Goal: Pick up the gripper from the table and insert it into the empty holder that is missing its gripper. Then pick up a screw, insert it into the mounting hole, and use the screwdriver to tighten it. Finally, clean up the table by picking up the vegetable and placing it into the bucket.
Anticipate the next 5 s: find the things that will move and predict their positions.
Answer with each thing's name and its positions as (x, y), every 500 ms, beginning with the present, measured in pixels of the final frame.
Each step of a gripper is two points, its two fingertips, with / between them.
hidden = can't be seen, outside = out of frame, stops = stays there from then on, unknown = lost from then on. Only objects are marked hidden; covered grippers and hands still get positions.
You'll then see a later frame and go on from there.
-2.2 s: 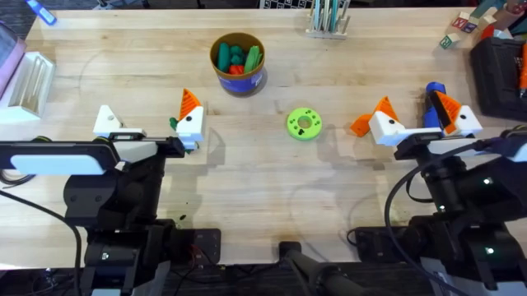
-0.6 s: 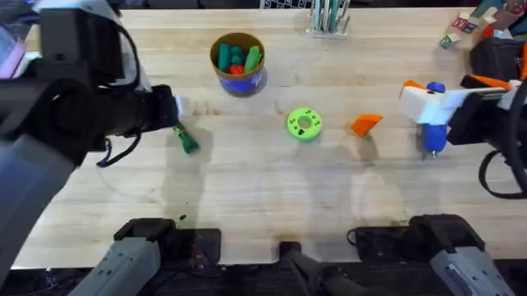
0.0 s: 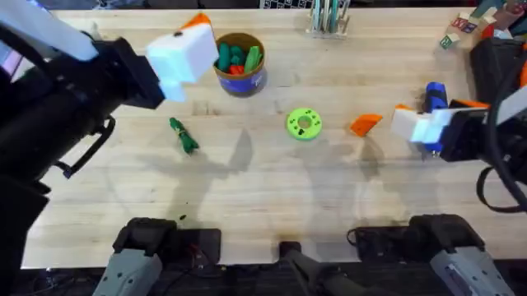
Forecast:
orange gripper finger: (365, 125) (365, 125) (365, 125) (365, 125) (365, 125) (365, 125) (365, 125) (365, 125) (365, 125) (365, 125) (356, 109)
left gripper: (94, 26)/(203, 13) (110, 35)/(216, 34) (152, 62)/(251, 90) (161, 83)/(250, 107) (179, 102)/(253, 119) (185, 105)/(256, 121) (199, 108)/(267, 136) (219, 114)/(279, 158) stops
right gripper: (397, 105)/(451, 101) (390, 139)/(441, 138) (389, 153)/(440, 154) (389, 153)/(440, 154) (389, 153)/(440, 154) (389, 147)/(441, 147) (392, 118)/(444, 114) (385, 111)/(432, 104) (359, 130)/(385, 117) (360, 129)/(374, 120) (353, 111)/(361, 106)

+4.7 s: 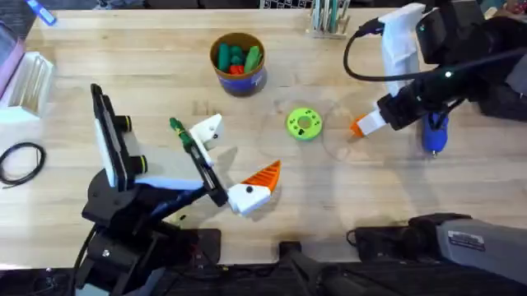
orange gripper finger: (365, 125) (350, 99) (293, 103) (251, 116) (236, 124) (224, 125) (224, 127) (225, 129) (227, 131) (233, 134) (236, 136)
left gripper: (220, 115)/(280, 160) (220, 115)/(280, 160) (220, 115)/(280, 160) (219, 115)/(279, 159) (217, 114)/(278, 157) (213, 111)/(276, 152) (214, 112)/(276, 153) (218, 114)/(278, 159) (222, 115)/(281, 167) (246, 126)/(284, 174) (261, 132)/(285, 178)
right gripper: (361, 129)/(370, 122) (348, 100)/(354, 96) (294, 102)/(297, 104) (254, 115)/(258, 120) (241, 119)/(248, 126) (230, 120)/(239, 129) (226, 121)/(234, 131) (223, 126)/(234, 133) (220, 132)/(233, 135) (228, 114)/(241, 121) (260, 93)/(270, 99)

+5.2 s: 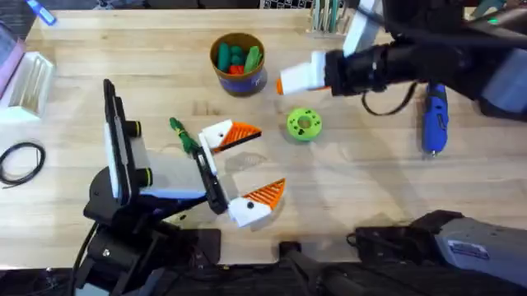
right gripper: (278, 89)/(287, 91) (291, 134)/(301, 129) (295, 132)/(303, 129) (299, 130)/(305, 128) (298, 120)/(302, 119) (274, 75)/(278, 74) (227, 126)/(231, 126) (221, 133)/(224, 133) (220, 134)/(223, 134) (218, 137)/(225, 133) (227, 124)/(241, 102)

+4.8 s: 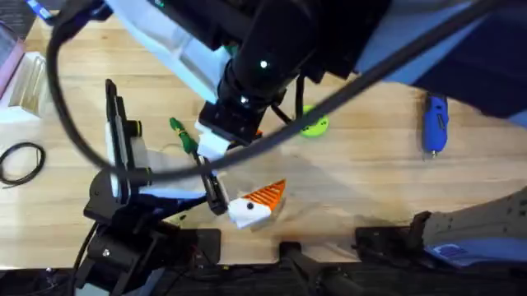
orange gripper finger: (236, 136) (236, 136) (236, 136) (245, 149) (249, 157) stops
small black screw: hidden (221, 135) (221, 135) (227, 149) (231, 158) stops
blue electric screwdriver: (435, 118) (435, 118) (435, 118) (435, 118) (435, 118) (435, 118) (435, 118) (435, 118) (434, 118) (433, 117) (444, 110)
left gripper: (263, 134)/(286, 179) (263, 134)/(286, 179) (263, 134)/(286, 179) (268, 146)/(278, 165) (272, 153)/(273, 156) stops
right gripper: (216, 141)/(228, 130) (244, 97)/(261, 59) (296, 150)/(326, 117) (318, 156)/(349, 121) (357, 136)/(391, 111) (420, 100)/(457, 90) (448, 103)/(488, 96) (429, 112)/(477, 115) (427, 106)/(461, 112) (425, 100)/(445, 109) (441, 87)/(458, 99)

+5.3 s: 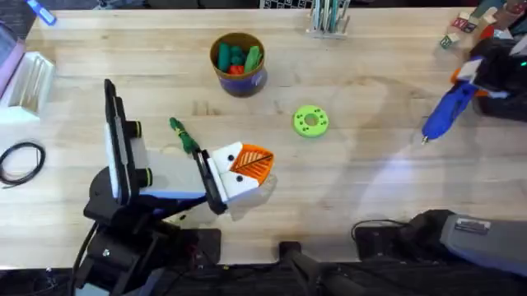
blue electric screwdriver: (452, 104) (456, 65) (374, 62) (300, 61) (226, 70) (213, 80) (210, 77) (208, 75) (209, 78) (209, 81) (210, 85)
right gripper: (453, 78)/(469, 92) (472, 18)/(486, 20) (374, 25)/(390, 14) (290, 26)/(305, 14) (203, 62)/(212, 48) (187, 75)/(195, 60) (184, 73)/(193, 58) (182, 72)/(190, 57) (183, 76)/(191, 61) (183, 79)/(192, 64) (184, 82)/(193, 67)

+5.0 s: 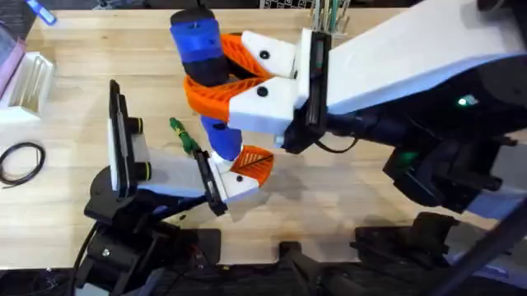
orange gripper finger: (249, 158) (249, 157) (249, 157) (249, 157) (249, 157) (241, 143) (230, 132) (169, 120) (162, 123) (172, 131) (179, 137)
small black screw: hidden (231, 158) (231, 158) (231, 158) (231, 158) (224, 141) (214, 130) (146, 120) hidden hidden hidden
blue electric screwdriver: (210, 85) (209, 79) (226, 51) (367, 92) hidden hidden (366, 86) stops
left gripper: (273, 154)/(274, 157) (272, 153)/(273, 156) (272, 153)/(273, 156) (272, 153)/(273, 156) (272, 153)/(273, 156) (264, 139)/(282, 173) (253, 126)/(281, 163) (188, 112)/(236, 118) (174, 118)/(216, 115) (176, 131)/(205, 124) (177, 141)/(197, 132)
right gripper: (184, 82)/(193, 67) (184, 77)/(192, 62) (202, 48)/(211, 33) (341, 66)/(357, 66) (350, 89)/(364, 76) (345, 98)/(376, 70) (343, 91)/(387, 46) (338, 85)/(393, 38) (335, 85)/(392, 38) (333, 86)/(390, 38) (331, 86)/(388, 38)

